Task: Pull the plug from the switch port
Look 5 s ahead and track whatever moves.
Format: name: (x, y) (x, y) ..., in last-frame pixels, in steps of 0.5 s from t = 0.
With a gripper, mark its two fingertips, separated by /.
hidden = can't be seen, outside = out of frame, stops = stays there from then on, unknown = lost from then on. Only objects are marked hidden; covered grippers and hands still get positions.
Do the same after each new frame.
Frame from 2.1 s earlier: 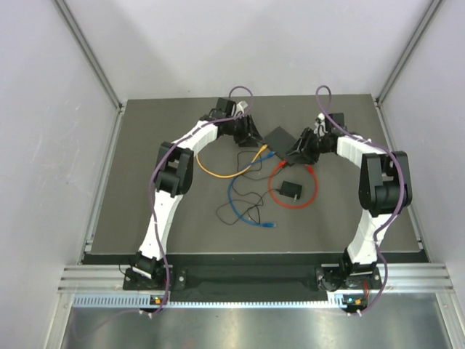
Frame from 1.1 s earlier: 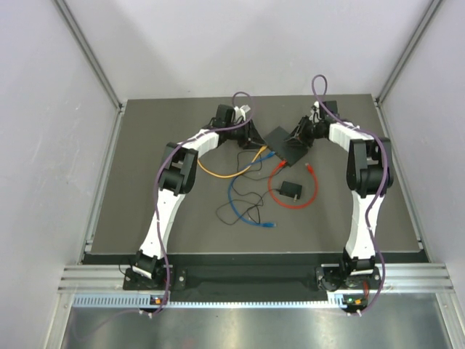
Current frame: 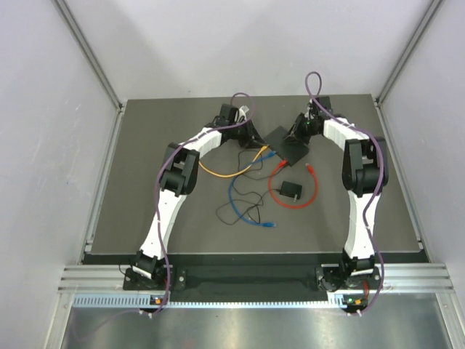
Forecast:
robot's right gripper: (283, 141)/(285, 142) (275, 137)/(287, 142) (281, 139)/(302, 138) (284, 143)/(304, 140) (284, 140)/(286, 140) (282, 146)/(282, 146) (282, 145)/(282, 145) (276, 145)/(276, 145) (276, 145)/(276, 145) (285, 145)/(286, 145) (288, 145)/(289, 145)

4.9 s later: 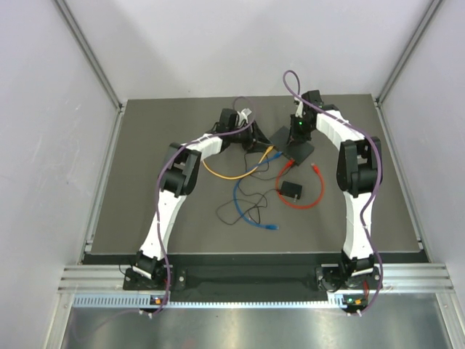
robot's left gripper: (268, 149)/(272, 144) (269, 149)/(272, 146) (270, 148)/(271, 147) (271, 148)/(272, 147) (270, 148)/(271, 147) (270, 148)/(271, 147) (265, 153)/(265, 153) (255, 152)/(262, 149) (259, 144)/(268, 140) (264, 126)/(275, 121) (275, 135)/(283, 131)
robot's right gripper: (288, 145)/(289, 145) (287, 145)/(288, 145) (284, 145)/(285, 145) (282, 146)/(283, 146) (281, 151)/(293, 148) (283, 149)/(294, 146) (283, 148)/(293, 147) (285, 155)/(300, 155) (293, 163)/(299, 167) (304, 150)/(314, 159) (303, 148)/(311, 155)

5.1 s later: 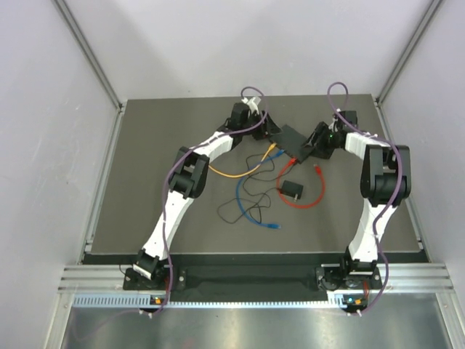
black network switch: (294, 144) (283, 148) stops
yellow ethernet cable: (238, 162) (249, 194) stops
blue ethernet cable: (256, 191) (298, 210) (299, 208) stops
red ethernet cable: (301, 185) (322, 176) stops
black power adapter with cord: (292, 190) (325, 186) stops
robot's left gripper: (275, 136)/(283, 133) (262, 153)/(271, 150) (268, 148)/(278, 146) (293, 149)/(302, 147) (292, 154)/(301, 152) (289, 152)/(299, 151) (281, 149)/(291, 156) stops
robot's right gripper: (302, 147)/(311, 154) (291, 141)/(301, 146) (299, 148)/(309, 153) (305, 156)/(313, 160) (304, 164)/(309, 167) (303, 163)/(304, 163) (303, 163)/(303, 163) (302, 163)/(302, 164) (301, 163)/(301, 163) (300, 164)/(300, 164) (304, 173)/(304, 174)

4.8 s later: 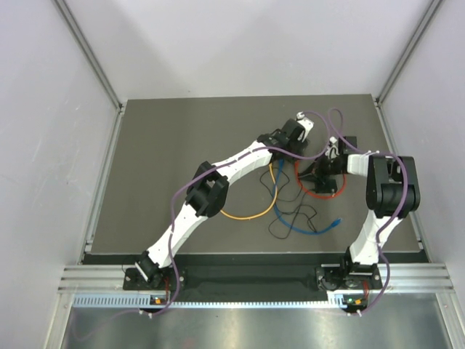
robot's left gripper: (282, 150)/(293, 157) (279, 149)/(292, 155) (266, 140)/(281, 142) (264, 153)/(278, 155) (267, 156)/(280, 158) (277, 151)/(289, 153) (285, 153)/(296, 154) (286, 149)/(297, 150) (283, 152)/(293, 151) stops
robot's right gripper: (299, 177)/(299, 177) (310, 164)/(310, 164) (322, 188)/(322, 188) (355, 211)/(358, 213) (347, 176)/(369, 189) (307, 155)/(314, 160) (299, 160)/(304, 166) (300, 160)/(304, 165) (296, 159)/(299, 162) stops

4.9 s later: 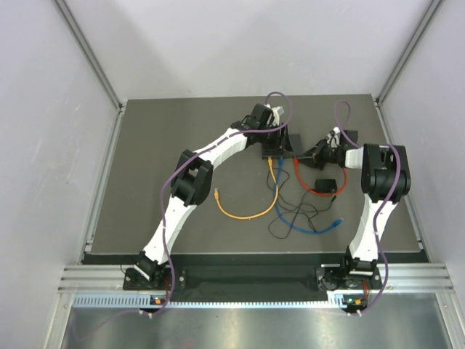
red ethernet cable: (321, 176) (320, 177) (327, 187) (343, 209) (348, 222) stops
black power adapter with cord: (325, 186) (325, 186) (326, 187) (330, 190) (340, 195) stops
robot's left gripper: (283, 153)/(293, 152) (283, 153)/(293, 152) (283, 153)/(293, 152) (266, 158)/(278, 158) (253, 166)/(265, 167) (251, 158)/(263, 159) (260, 156)/(272, 155) (265, 154)/(276, 152) (266, 156)/(276, 154) stops
robot's right gripper: (296, 159)/(297, 159) (297, 163)/(297, 163) (300, 173)/(301, 174) (321, 175)/(322, 176) (339, 193)/(346, 197) (334, 165)/(351, 173) (300, 155)/(307, 160) (289, 157)/(294, 162) (284, 163)/(288, 167) (280, 160)/(283, 163) (280, 159)/(282, 162)

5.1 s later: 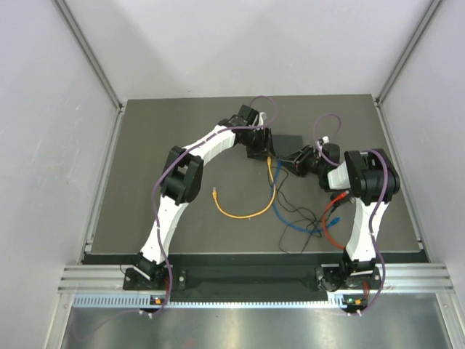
black network switch: (282, 147) (282, 146) (282, 146) (282, 146) (282, 146) (280, 143) (278, 144) (275, 149) (275, 155) stops
yellow ethernet cable: (247, 193) (246, 193) (246, 193) (246, 193) (246, 192) (244, 190) (244, 190) (247, 197) (254, 206) stops
blue ethernet cable: (296, 205) (296, 204) (296, 204) (296, 204) (295, 204) (293, 201) (293, 202) (295, 206) (302, 214) stops
robot's left gripper: (265, 159)/(275, 157) (261, 155)/(271, 153) (258, 143)/(269, 140) (267, 152)/(277, 150) (268, 157)/(278, 155) (267, 157)/(277, 155) (270, 149)/(280, 147) (265, 149)/(277, 152) (266, 151)/(277, 159) (270, 156)/(281, 165) (264, 161)/(274, 170)
robot's right gripper: (280, 158)/(282, 162) (281, 158)/(282, 162) (281, 157)/(282, 162) (280, 156)/(281, 161) (279, 157)/(280, 160) (278, 156)/(279, 158) (277, 157)/(278, 158) (278, 166)/(278, 167) (280, 170)/(281, 171) stops

